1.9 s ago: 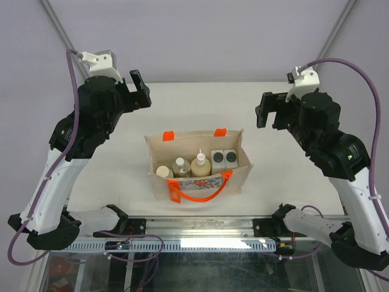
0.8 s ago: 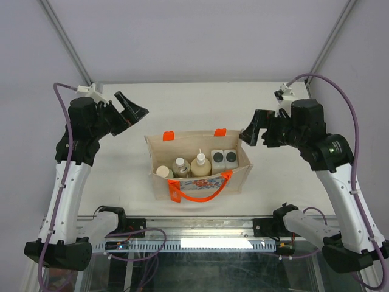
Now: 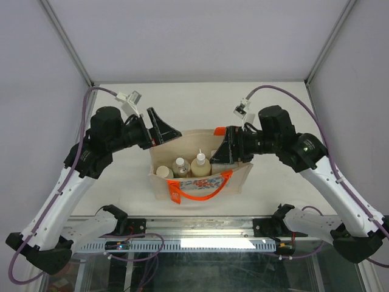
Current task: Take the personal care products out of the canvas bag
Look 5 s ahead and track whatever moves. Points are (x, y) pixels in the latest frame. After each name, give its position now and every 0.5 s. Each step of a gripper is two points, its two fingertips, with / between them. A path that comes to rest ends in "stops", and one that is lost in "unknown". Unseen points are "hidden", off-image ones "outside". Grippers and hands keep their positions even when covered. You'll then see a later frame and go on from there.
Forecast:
cream pump bottle: (201, 167) (201, 167) (201, 167) (201, 167) (201, 167) (201, 167) (200, 167) (199, 166) (199, 164) (200, 156) (211, 140)
robot's left gripper: (166, 138)/(181, 133) (190, 175)/(202, 176) (191, 193)/(203, 193) (190, 194)/(202, 195) (186, 190)/(199, 190) (185, 189)/(198, 190) (185, 189)/(198, 189) (185, 189)/(198, 189) (184, 188)/(198, 189) stops
robot's right gripper: (210, 161)/(223, 159) (219, 181)/(224, 180) (224, 188)/(230, 188) (211, 164)/(223, 161) (197, 162)/(212, 157) (196, 160)/(207, 157) (195, 162)/(206, 157) (196, 159)/(202, 156) (195, 157)/(201, 153) (197, 143)/(204, 139) (207, 123)/(216, 120)

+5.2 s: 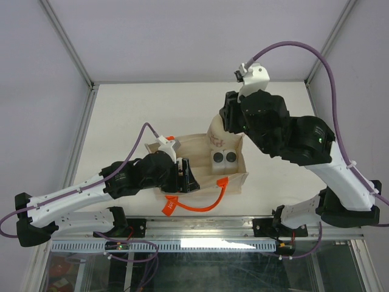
cream pump bottle: (219, 130) (264, 117) (270, 107) (266, 112) (263, 119) (263, 123) (263, 123) hidden (263, 123) stops
robot's left gripper: (183, 185)/(198, 186) (183, 184)/(199, 185) (179, 181)/(197, 183) (171, 177)/(191, 181) (170, 160)/(193, 164) (147, 161)/(170, 158) (144, 180)/(167, 173) (154, 193)/(169, 189) (159, 197)/(173, 193) stops
robot's right gripper: (222, 110)/(231, 108) (266, 80)/(276, 80) (278, 95)/(286, 96) (272, 96)/(278, 97) (265, 105)/(271, 105) (260, 108)/(279, 110) (254, 120)/(273, 122) (206, 147)/(222, 141) (181, 175)/(196, 163) (173, 173)/(185, 159) (170, 167)/(176, 158)

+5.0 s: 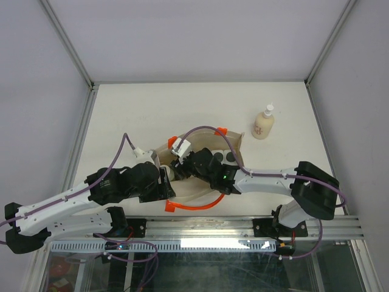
silver bottle with white cap: (181, 170) (181, 170) (182, 169) (193, 158) (212, 135) (250, 119) (281, 131) (287, 133) (281, 130) (280, 127) (281, 126)
robot's right gripper: (170, 166)/(176, 158) (172, 162)/(175, 157) (173, 164)/(177, 158) (179, 146)/(185, 141) (198, 116)/(206, 112) (252, 80)/(261, 77) (285, 122)/(292, 122) (293, 112)/(299, 113) (282, 114)/(288, 114) (280, 111)/(286, 111) (279, 106)/(289, 106)

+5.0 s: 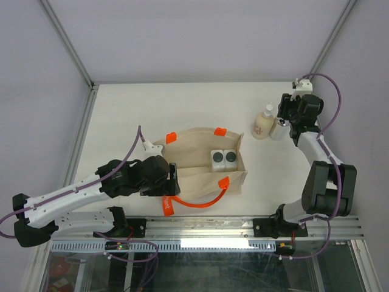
green bottle with cream cap: hidden hidden (167, 173) (167, 173) (166, 172) (166, 172) (167, 172) (174, 170) (181, 162) (193, 137) (220, 106)
robot's left gripper: (158, 190)/(179, 190) (153, 180)/(176, 180) (150, 190)/(165, 186) (156, 194)/(164, 191) stops
robot's right gripper: (279, 106)/(290, 106) (268, 118)/(284, 120) (230, 125)/(244, 119) (175, 172)/(184, 159) (165, 182)/(171, 166) (158, 178)/(161, 165) (159, 176)/(162, 165) (169, 171)/(173, 160) (172, 156)/(178, 145) (180, 130)/(189, 119) (213, 85)/(224, 76)

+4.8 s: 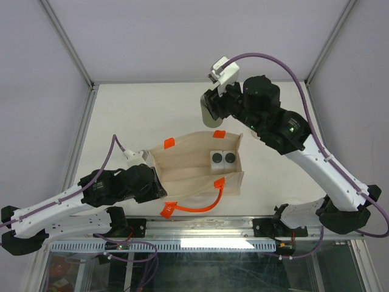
green bottle with cream cap: (211, 111) (238, 95) (241, 118) (243, 119) (245, 122) (246, 122) (246, 122) (246, 122) hidden (246, 122) (246, 122)
robot's left gripper: (156, 195)/(165, 193) (156, 195)/(166, 192) (157, 195)/(166, 193) (158, 193)/(168, 192) (158, 193)/(168, 192) (158, 193)/(169, 192) (160, 191)/(172, 190) (166, 191)/(180, 191) (169, 191)/(182, 191) stops
robot's right gripper: (203, 99)/(213, 90) (231, 79)/(242, 73) (237, 106)/(247, 102) (239, 106)/(249, 103) (244, 112)/(253, 110) (244, 112)/(253, 110) (244, 113)/(262, 108) (239, 132)/(254, 129) (200, 158)/(217, 153) (210, 160)/(226, 159) (212, 161)/(223, 160)

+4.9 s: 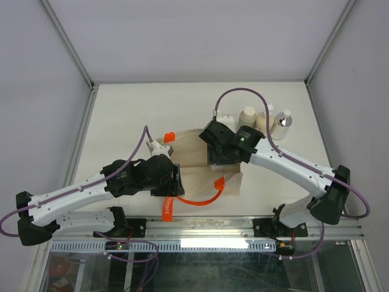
white bottle with dark cap: (217, 162) (217, 162) (215, 161) (210, 154) (221, 130) (260, 120) (272, 136) (271, 142) (266, 145) (256, 144) (254, 143)
robot's right gripper: (212, 160)/(223, 160) (211, 163)/(224, 162) (210, 164)/(221, 163) (201, 159)/(212, 158) (221, 127)/(230, 131) (263, 119)/(275, 121) (274, 131)/(288, 132) (269, 134)/(280, 136) (264, 137)/(274, 138) (253, 138)/(264, 138) (250, 137)/(268, 135)

